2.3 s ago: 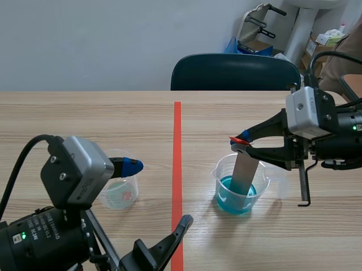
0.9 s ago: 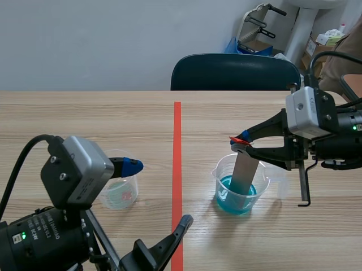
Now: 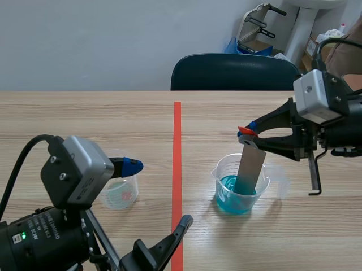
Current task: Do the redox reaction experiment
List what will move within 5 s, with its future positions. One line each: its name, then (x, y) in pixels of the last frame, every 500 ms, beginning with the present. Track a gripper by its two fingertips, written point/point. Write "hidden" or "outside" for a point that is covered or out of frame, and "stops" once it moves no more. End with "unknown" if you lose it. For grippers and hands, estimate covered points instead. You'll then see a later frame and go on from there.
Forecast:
metal plate with red tab: (250, 166) (256, 138) (254, 128) (252, 112) (252, 103) (254, 102) (254, 107) (253, 111) stops
robot's right gripper: (242, 135)/(242, 134) (246, 102)/(246, 101) (242, 94)/(242, 93) (240, 68)/(240, 67) (241, 59)/(241, 58) (243, 56)/(243, 55) (243, 58)/(243, 57) (242, 65)/(242, 64) stops

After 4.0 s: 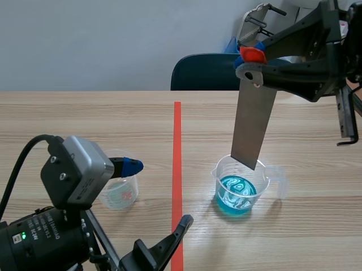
robot's left gripper: (137, 161)/(182, 203) (137, 161)/(182, 203) (137, 161)/(182, 203) (137, 161)/(182, 203) (137, 161)/(182, 203) (145, 162)/(174, 189) (189, 166)/(189, 166) (216, 148)/(216, 148) (219, 146)/(219, 146) (216, 152)/(216, 152) (187, 170)/(187, 170)

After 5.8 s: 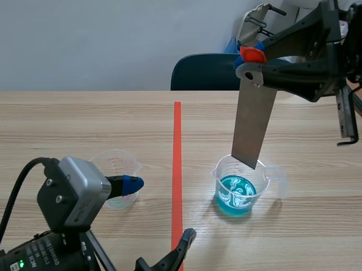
metal plate with red tab: (253, 110) (253, 110) (253, 110) (253, 110) (253, 110) (253, 110) (253, 110) (253, 110) (251, 119) (249, 128) (247, 140)
robot's right gripper: (242, 65)/(242, 64) (242, 65)/(242, 64) (242, 65)/(242, 64) (242, 65)/(242, 64) (242, 65)/(242, 64) (242, 65)/(242, 64) (242, 65)/(242, 64) (242, 65)/(242, 64) (242, 65)/(242, 64) (237, 86)/(237, 85) (235, 105)/(235, 104)

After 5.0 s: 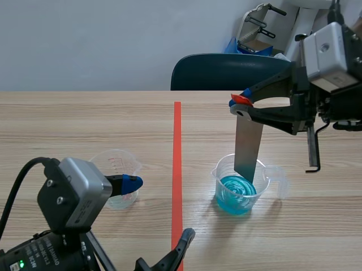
metal plate with red tab: (247, 140) (240, 158) (241, 162) (242, 166) stops
robot's right gripper: (235, 105)/(235, 104) (228, 123)/(228, 123) (230, 135)/(230, 135) stops

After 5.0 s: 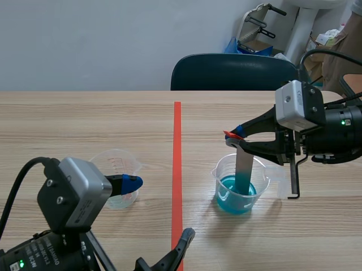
metal plate with red tab: (242, 168) (242, 168) (242, 168) (242, 168) (242, 168) (242, 168) (242, 168) (242, 168) (247, 159) (253, 146) (259, 132)
robot's right gripper: (230, 138)/(230, 137) (230, 138)/(230, 137) (230, 138)/(230, 137) (230, 138)/(230, 137) (230, 138)/(230, 137) (229, 138)/(229, 137) (229, 138)/(229, 137) (229, 138)/(229, 137) (229, 136)/(229, 135) (244, 111)/(244, 110) (252, 92)/(252, 91)

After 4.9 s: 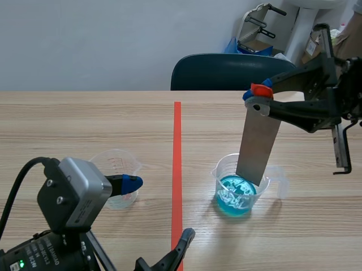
metal plate with red tab: (259, 137) (262, 115) stops
robot's left gripper: (137, 177)/(183, 217) (137, 177)/(183, 217) (137, 177)/(183, 217) (137, 177)/(183, 217) (137, 177)/(183, 217) (137, 177)/(183, 217) (137, 177)/(183, 217) (137, 177)/(183, 217) (137, 177)/(183, 217) (138, 173)/(181, 208) (173, 165)/(173, 165)
robot's right gripper: (251, 98)/(251, 97) (257, 72)/(257, 71) stops

